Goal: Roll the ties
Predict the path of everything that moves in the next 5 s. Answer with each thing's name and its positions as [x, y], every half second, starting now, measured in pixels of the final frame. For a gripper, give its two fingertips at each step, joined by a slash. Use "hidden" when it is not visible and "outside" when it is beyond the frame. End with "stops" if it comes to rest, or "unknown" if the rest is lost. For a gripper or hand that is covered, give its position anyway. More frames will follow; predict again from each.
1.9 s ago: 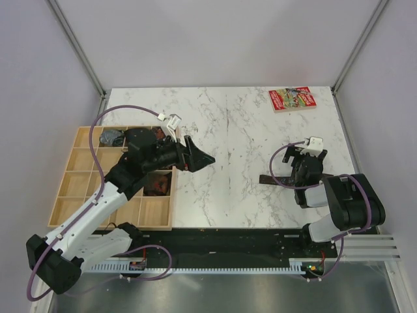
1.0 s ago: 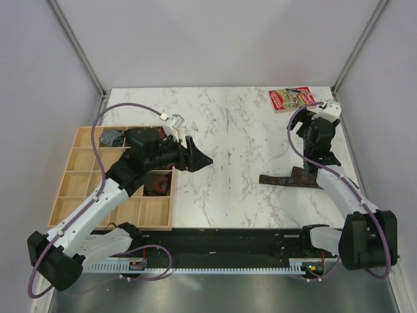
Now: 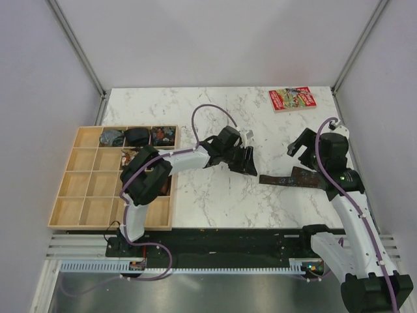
dark brown patterned tie: [298, 179] [298, 179] [298, 179] [290, 178] [272, 171] [264, 166] [262, 164] [256, 160] [252, 151] [258, 145] [267, 147]
robot's left gripper: [250, 173]/[257, 174] [255, 179]/[262, 180] [260, 180]/[264, 181] [259, 178]/[259, 178] [229, 163]/[229, 163] [224, 145]/[224, 145] [224, 146]/[224, 146] [219, 143]/[219, 143] [196, 138]/[196, 138] [188, 163]/[188, 163] [193, 183]/[193, 183]
robot's right gripper: [290, 146]/[309, 157] [288, 150]/[307, 161] [288, 152]/[307, 162] [290, 158]/[308, 170] [290, 170]/[305, 185] [288, 178]/[298, 190] [289, 180]/[297, 186] [287, 174]/[287, 174] [310, 151]/[310, 151] [319, 124]/[319, 124] [325, 117]/[325, 117]

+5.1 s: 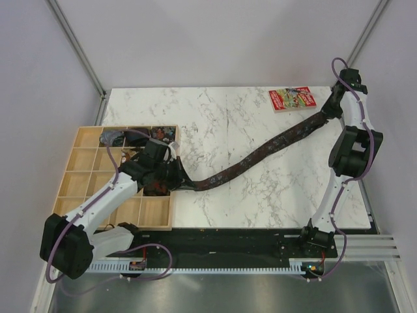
dark brown patterned tie: [268, 148] [271, 152] stops
robot's left gripper: [195, 187]/[195, 187] [202, 197]/[202, 197] [200, 202]/[200, 202] [196, 207]/[196, 207] [191, 206]/[191, 206] [190, 206]/[190, 206] [190, 205]/[190, 205] [190, 202]/[190, 202] [191, 199]/[191, 199] [195, 192]/[195, 192] [203, 189]/[203, 189]
robot's right gripper: [325, 118]/[325, 118] [323, 113]/[333, 119] [299, 122]/[315, 130] [248, 170]/[252, 172] [218, 185]/[218, 185] [204, 203]/[204, 203] [200, 199]/[200, 199] [198, 202]/[198, 202] [197, 202]/[197, 202] [211, 189]/[211, 189] [221, 193]/[221, 193]

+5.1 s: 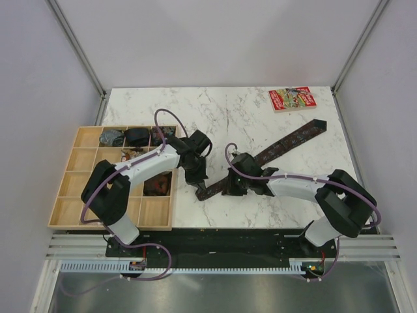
robot's left gripper: [204, 188]/[204, 188] [211, 185]/[211, 185] [216, 183]/[216, 183] [218, 183]/[220, 183] [213, 183]/[224, 181] [206, 178]/[216, 177] [192, 184]/[198, 183] [192, 188]/[198, 187] [198, 194]/[204, 193] [201, 200]/[207, 198] [202, 198]/[207, 196]
robot's right gripper: [223, 193]/[223, 193] [226, 190]/[226, 190] [226, 192]/[226, 192] [224, 192]/[224, 192] [221, 190]/[221, 190] [217, 188]/[217, 188] [206, 184]/[206, 184] [208, 189]/[208, 189] [209, 192]/[209, 192] stops

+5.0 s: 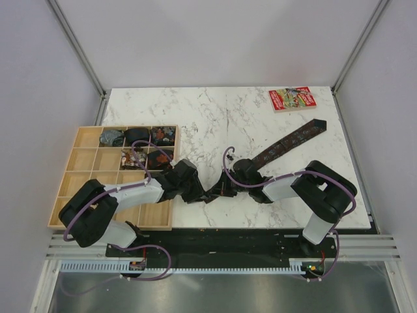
dark brown patterned tie: [270, 155] [270, 155] [265, 158] [262, 162] stops
robot's left gripper: [202, 198]/[207, 196] [207, 197]/[207, 197] [200, 197]/[200, 197] [196, 201]/[196, 201] [197, 199]/[197, 199] [203, 195]/[203, 195] [208, 194]/[208, 194] [210, 193]/[211, 193] [208, 189]/[218, 188] [202, 180]/[215, 177] [185, 178]/[198, 175]
robot's right gripper: [210, 193]/[210, 193] [211, 194]/[211, 194] [209, 185]/[209, 185] [207, 192]/[207, 192] [206, 198]/[206, 198] [204, 199]/[204, 199] [208, 201]/[208, 201] [216, 200]/[216, 200] [217, 196]/[217, 196] [210, 192]/[210, 192] [208, 192]/[208, 192]

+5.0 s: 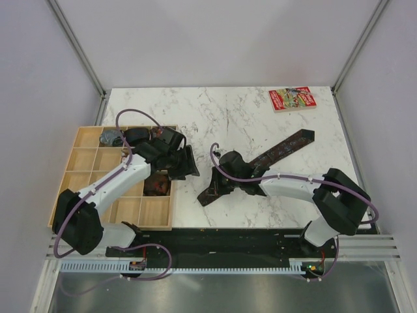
dark brown patterned tie: [261, 164] [261, 164] [261, 164] [261, 164] [261, 164] [260, 164] [258, 166] [257, 168] stops
robot's left gripper: [186, 177]/[198, 174] [185, 188]/[197, 185] [196, 196]/[208, 193] [198, 199]/[207, 195] [200, 200]/[206, 198] [204, 198]/[204, 198] [200, 201]/[200, 201] [202, 199]/[202, 198] [205, 196]/[205, 196] [210, 195]/[210, 195] [211, 195]/[213, 194]
robot's right gripper: [207, 192]/[207, 192] [209, 192]/[209, 192] [211, 193]/[211, 193] [210, 193]/[210, 193] [210, 193]/[210, 193] [211, 193]/[211, 193] [213, 193]/[213, 193] [208, 197]/[208, 197] [205, 200]/[205, 200] [210, 201]/[210, 201] [219, 197]/[219, 197]

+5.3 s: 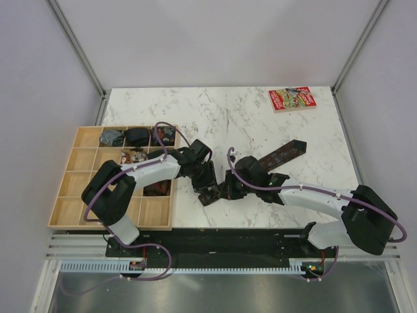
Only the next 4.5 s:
robot's left gripper: [210, 193]/[219, 190] [209, 189]/[220, 186] [204, 187]/[216, 183] [196, 188]/[208, 185] [190, 200]/[201, 197] [197, 200]/[207, 196] [205, 201]/[210, 199] [207, 200]/[207, 200] [202, 201]/[202, 201] [208, 195]/[208, 195]
robot's right gripper: [219, 196]/[219, 196] [214, 195]/[214, 195] [210, 194]/[210, 194] [210, 192]/[210, 192] [212, 193]/[212, 193] [213, 193]/[213, 193] [214, 193]/[214, 193] [214, 193]/[214, 193] [214, 196]/[214, 196] [212, 201]/[212, 201]

